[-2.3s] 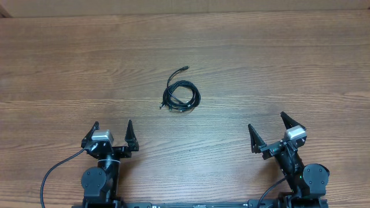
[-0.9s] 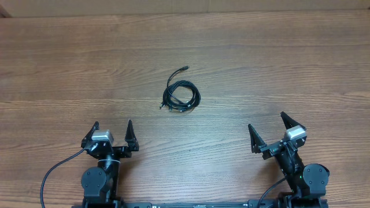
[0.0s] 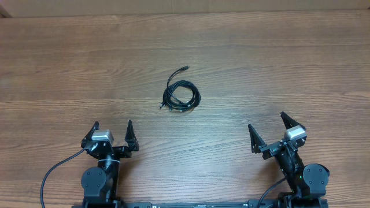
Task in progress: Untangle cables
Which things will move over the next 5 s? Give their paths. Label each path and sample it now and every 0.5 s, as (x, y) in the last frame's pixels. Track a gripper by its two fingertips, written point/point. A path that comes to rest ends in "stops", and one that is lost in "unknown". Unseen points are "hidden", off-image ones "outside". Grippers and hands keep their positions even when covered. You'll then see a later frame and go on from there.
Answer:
robot's left gripper: (100, 122)/(130, 121) (100, 122)/(130, 121) (100, 122)/(130, 121) (100, 122)/(130, 121) (100, 122)/(130, 121) (100, 122)/(130, 121) (100, 122)/(130, 121) (100, 122)/(130, 121) (103, 121)/(133, 121) (103, 114)/(135, 117) (113, 82)/(143, 84)
robot's right gripper: (250, 125)/(279, 113) (250, 125)/(279, 113) (250, 125)/(279, 113) (250, 125)/(279, 113) (250, 125)/(279, 113) (250, 125)/(279, 113) (250, 125)/(279, 113) (251, 125)/(279, 113) (251, 125)/(279, 113) (251, 123)/(279, 111) (254, 100)/(282, 90)

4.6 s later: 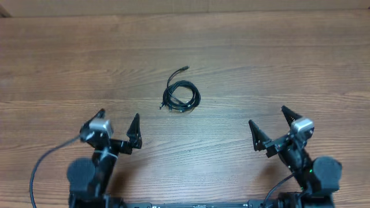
black cable bundle: (181, 95) (181, 95) (181, 95) (181, 95) (181, 95) (182, 95) (187, 99) (195, 84) (205, 73) (210, 76) (213, 82)
robot's left gripper: (106, 109)/(137, 113) (115, 77)/(145, 77) (154, 68)/(178, 70) (169, 100)/(182, 95) (169, 109)/(179, 103) (171, 109)/(179, 103) (174, 107)/(175, 107) (184, 71)/(184, 71) (203, 59)/(203, 59) (206, 63)/(206, 63) (208, 63)/(208, 63)
robot's right gripper: (251, 121)/(280, 107) (255, 94)/(283, 86) (249, 84)/(274, 83) (248, 85)/(273, 85) (248, 88)/(273, 88) (248, 88)/(273, 89) (247, 88)/(272, 89) (247, 86)/(266, 86) (246, 78)/(262, 81) (219, 81)/(234, 83) (222, 80)/(226, 81)

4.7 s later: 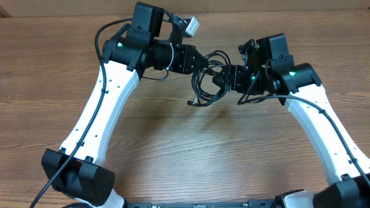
black cable bundle: (210, 78) (215, 84) (218, 89) (215, 87) (211, 90) (206, 95) (211, 93) (210, 88) (210, 86) (210, 85) (206, 86)
robot's left gripper: (207, 63)/(208, 63) (198, 66)/(198, 66) (184, 77)/(184, 77) (185, 72)/(185, 72) (177, 72)/(191, 73) (185, 79)/(201, 82) (191, 87)/(204, 89) (182, 70)/(195, 73) (190, 77)/(206, 80) (189, 84)/(203, 84) (204, 81)/(204, 81)
robot's right gripper: (215, 81)/(230, 83) (225, 85)/(225, 85) (230, 89)/(230, 89) (225, 81)/(227, 81) (219, 89)/(219, 89) (213, 90)/(213, 90) (217, 84)/(217, 84) (219, 79)/(219, 79) (215, 75)/(215, 75) (216, 74)/(216, 74) (223, 80)/(223, 80)

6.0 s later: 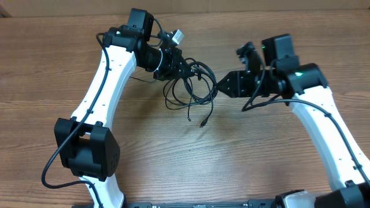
black cable bundle: (192, 87) (199, 89) (203, 89) (200, 86) (205, 84) (204, 77) (203, 70) (199, 65) (189, 71) (191, 78) (195, 84)
robot's left gripper: (194, 73)/(194, 73) (194, 79)/(194, 79) (185, 80)/(185, 80) (170, 80)/(188, 77) (186, 76)/(207, 72) (216, 82)/(217, 82) (197, 59)/(197, 59) (182, 61)/(182, 61) (173, 69)/(173, 69) (179, 73)/(179, 73) (189, 75)/(190, 75)
robot's right gripper: (218, 88)/(228, 87) (210, 81)/(212, 81) (228, 82)/(228, 82) (214, 81)/(214, 81) (215, 81)/(215, 81) (215, 81)/(215, 81) (233, 80)/(236, 82) (238, 84)/(247, 88) (208, 78)/(217, 78) (192, 84)/(199, 82) (206, 85)/(206, 85)

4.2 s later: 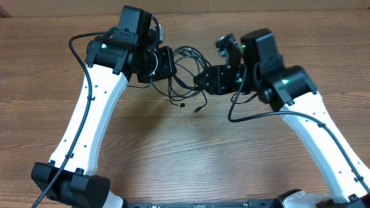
black cable bundle: (188, 75) (192, 81) (198, 87) (201, 93) (200, 102) (194, 100) (195, 93) (199, 90) (206, 89) (209, 89) (200, 90)
robot's left gripper: (175, 71)/(175, 70) (183, 75)/(184, 75) (175, 72)/(176, 72) (141, 80)/(141, 80) (141, 85)/(162, 80) (168, 88)/(187, 85) (183, 74)/(197, 76) (199, 66)/(213, 67) (206, 74)/(207, 74) (202, 76)/(202, 76) (197, 65)/(197, 65)
robot's right gripper: (196, 81)/(206, 79) (191, 83)/(198, 81) (218, 89)/(218, 89) (233, 95)/(233, 95) (209, 95)/(209, 95) (197, 90)/(197, 90) (196, 85)/(196, 85) (192, 82)/(192, 82) (207, 74)/(207, 74) (245, 84)/(245, 84) (227, 84)/(238, 86)

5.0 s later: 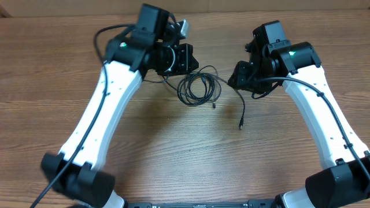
black cable bundle: (200, 90) (200, 90) (200, 90) (199, 90) (198, 90) (197, 92) (196, 93) (191, 90) (189, 89) (188, 88) (188, 101)
robot's left gripper: (197, 65)/(197, 65) (184, 76)/(194, 74) (188, 93)/(195, 91) (185, 95)/(198, 91) (183, 96)/(188, 95) (181, 79)/(181, 79) (188, 63)/(188, 63) (179, 57)/(179, 57) (178, 59)/(178, 59) (178, 58)/(178, 58) (160, 56)/(169, 48)
robot's right gripper: (229, 84)/(240, 87) (237, 79)/(251, 85) (246, 80)/(260, 86) (247, 87)/(262, 91) (247, 85)/(261, 90) (239, 82)/(252, 85) (224, 82)/(235, 83) (209, 84)/(221, 82) (199, 92)/(209, 80) (194, 102)/(199, 91) (198, 102)/(198, 102)

